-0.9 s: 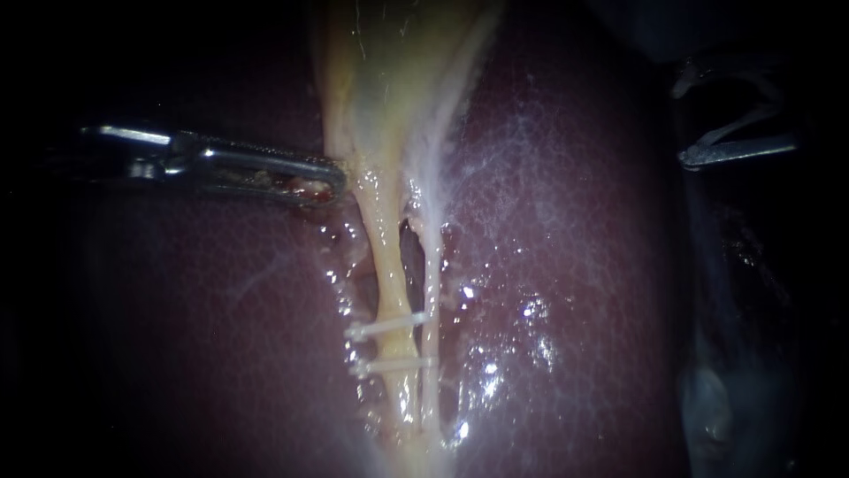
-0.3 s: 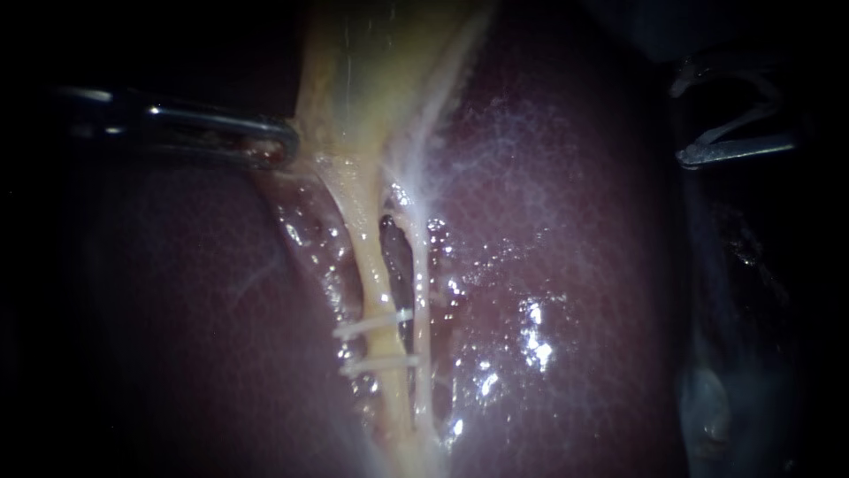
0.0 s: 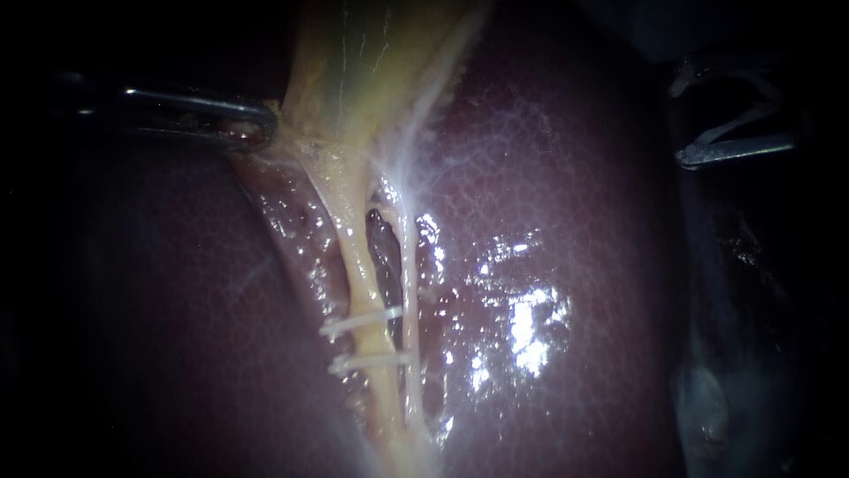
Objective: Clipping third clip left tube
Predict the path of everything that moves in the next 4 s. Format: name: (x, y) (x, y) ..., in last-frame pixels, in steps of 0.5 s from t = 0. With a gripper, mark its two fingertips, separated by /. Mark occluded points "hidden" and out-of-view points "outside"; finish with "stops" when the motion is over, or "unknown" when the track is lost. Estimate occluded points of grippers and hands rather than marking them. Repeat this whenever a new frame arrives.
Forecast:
white plastic surgical clip: (730, 109) (673, 145) (581, 208) (521, 239) (462, 270) (413, 280) (372, 274) (355, 254) (352, 246)
right gripper: (679, 70)/(678, 159) (625, 104)/(621, 197) (537, 169)/(532, 259) (480, 205)/(472, 284) (422, 242)/(411, 309) (375, 254)/(364, 315) (335, 250)/(325, 308) (312, 234)/(303, 286) (303, 235)/(297, 262)

